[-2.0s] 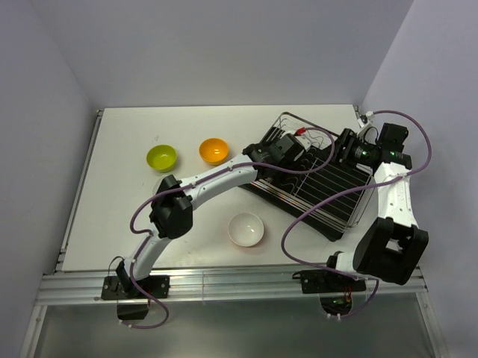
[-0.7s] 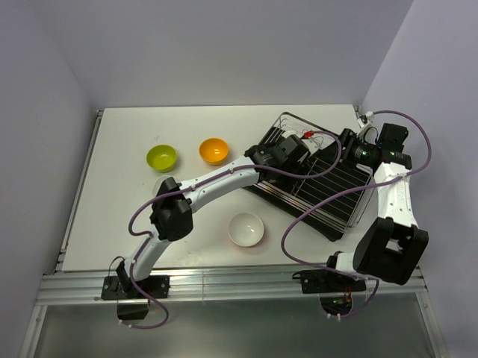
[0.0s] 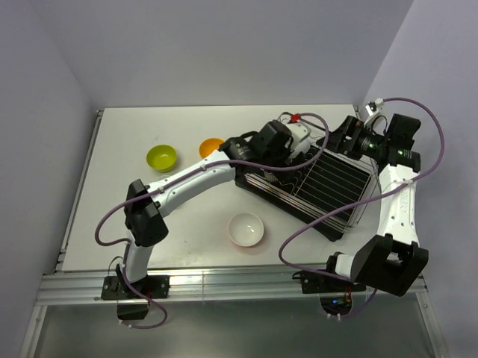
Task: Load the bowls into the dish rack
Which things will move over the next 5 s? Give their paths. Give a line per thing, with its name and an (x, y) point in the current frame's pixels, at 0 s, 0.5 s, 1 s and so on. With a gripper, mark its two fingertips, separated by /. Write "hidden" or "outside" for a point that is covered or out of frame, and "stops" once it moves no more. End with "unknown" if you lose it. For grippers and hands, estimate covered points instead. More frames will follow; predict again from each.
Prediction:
red-orange bowl with white inside: (246, 230) (246, 230) (246, 230) (246, 230) (246, 230) (244, 224) (252, 193) (270, 149) (282, 133) stops
robot's left gripper: (268, 150)/(288, 169) (212, 130)/(236, 140) (199, 168)/(215, 182) (227, 212)/(238, 225) (231, 220)/(239, 227) (234, 225)/(234, 225) (245, 183)/(245, 183) (265, 134)/(265, 134) (276, 129)/(277, 129) stops
robot's right gripper: (317, 142)/(331, 147) (284, 140)/(302, 137) (272, 152)/(293, 143) (291, 145)/(317, 140) (311, 140)/(337, 142) (301, 146)/(323, 146) (297, 145)/(315, 146) (299, 135)/(309, 137) (299, 134)/(308, 137) (288, 136)/(297, 139) (287, 136)/(295, 139)

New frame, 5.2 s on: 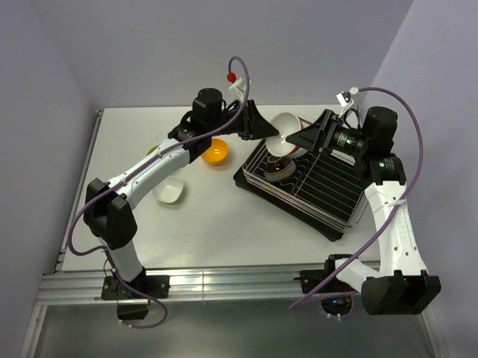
red-orange bowl with white inside: (285, 134) (307, 135) (336, 142) (350, 156) (354, 168) (355, 174) (356, 174) (355, 175) (353, 177) stops
robot's left gripper: (276, 132)/(279, 132) (267, 133)/(279, 133) (241, 122)/(259, 125) (211, 114)/(231, 115) (199, 119)/(219, 120) (191, 123)/(210, 122) (189, 124)/(208, 122) (188, 124)/(207, 123) stops
robot's right gripper: (287, 137)/(295, 139) (297, 134)/(311, 136) (323, 146)/(344, 147) (339, 156)/(360, 154) (345, 170)/(365, 166) (348, 177)/(367, 172) (349, 177)/(368, 171) (349, 176)/(367, 170) (345, 183)/(368, 175) (341, 186)/(366, 177) (340, 187)/(365, 178)

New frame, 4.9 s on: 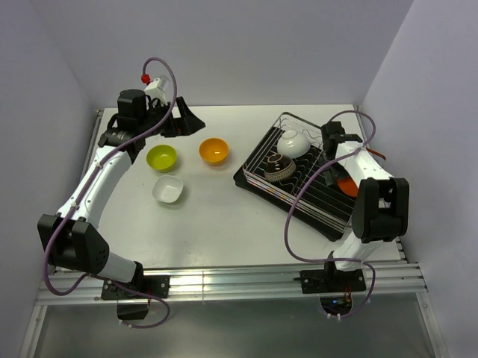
robot's right gripper: (340, 187)/(365, 178) (339, 186)/(364, 178) (337, 186)/(361, 179) (336, 185)/(361, 177) (337, 185)/(362, 177) (337, 176)/(361, 167) (325, 177)/(348, 169) (324, 179)/(333, 177) (333, 181)/(343, 177) (335, 181)/(350, 175) (324, 172)/(349, 164)

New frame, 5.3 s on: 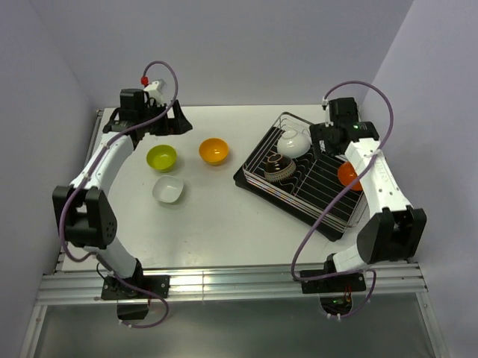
yellow-orange bowl: (214, 151) (214, 151) (214, 151) (218, 151) (216, 131) (226, 110) (242, 117) (247, 119) (257, 118) (290, 127) (320, 148)
robot's left gripper: (172, 128)/(192, 127) (187, 139)/(201, 137) (203, 153)/(214, 152) (210, 156)/(212, 156) (209, 130)/(210, 130) (223, 113)/(224, 112) (239, 120)/(240, 120) (243, 122)/(243, 121) (240, 124)/(246, 121) (233, 126)/(243, 123) (224, 124)/(238, 121)
robot's right gripper: (322, 155)/(348, 149) (316, 150)/(342, 148) (318, 147)/(344, 147) (313, 147)/(338, 147) (300, 133)/(321, 133) (271, 115)/(285, 116) (246, 123)/(261, 125) (245, 123)/(256, 125) (251, 123)/(262, 125) (286, 134)/(303, 128) (319, 166)/(337, 152)

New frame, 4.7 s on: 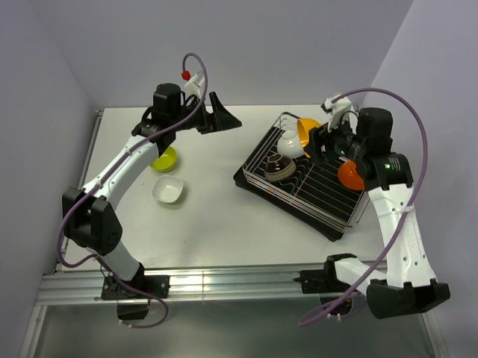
yellow-orange bowl: (312, 138) (327, 158) (340, 175) (338, 174) (334, 174) (329, 176) (326, 179) stops
robot's left gripper: (228, 126)/(241, 123) (221, 123)/(235, 119) (216, 121)/(230, 117) (215, 121)/(230, 116) (215, 120)/(229, 116) (214, 120)/(228, 115) (213, 120)/(227, 115) (213, 120)/(227, 115) (209, 119)/(224, 114) (158, 124)/(177, 118) (138, 149)/(156, 143)
robot's right gripper: (305, 147)/(323, 136) (323, 176)/(338, 162) (329, 184)/(343, 170) (330, 182)/(343, 168) (326, 181)/(338, 166) (324, 185)/(336, 169) (318, 190)/(333, 169) (316, 191)/(331, 171) (314, 185)/(330, 166) (314, 171)/(335, 152) (308, 149)/(333, 135)

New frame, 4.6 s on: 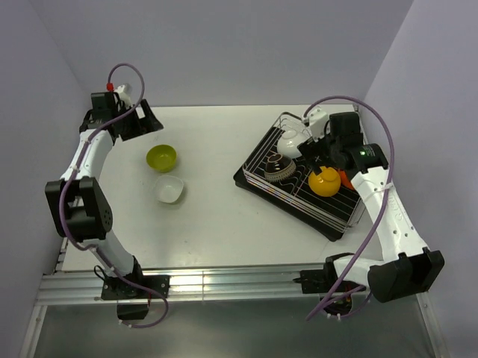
lime green bowl: (161, 158) (161, 158) (162, 158) (166, 143) (203, 118) (244, 123) (255, 127) (258, 130) (258, 133) (289, 141) (328, 164)
robot's left gripper: (143, 133)/(163, 126) (138, 152)/(154, 148) (145, 159)/(152, 158) (156, 146)/(157, 146) (188, 112)/(189, 112) (238, 122)/(239, 121) (246, 125)/(247, 125) (251, 129)/(251, 129) (246, 130)/(255, 129) (228, 125)/(241, 123) (224, 127)/(239, 125)
robot's right gripper: (314, 162)/(337, 145) (306, 150)/(331, 137) (302, 147)/(325, 138) (291, 144)/(312, 140) (280, 137)/(292, 137) (270, 134)/(280, 135) (261, 138)/(271, 140) (260, 135)/(268, 139) (261, 137)/(267, 140) (286, 146)/(298, 143) (328, 176)/(344, 167)

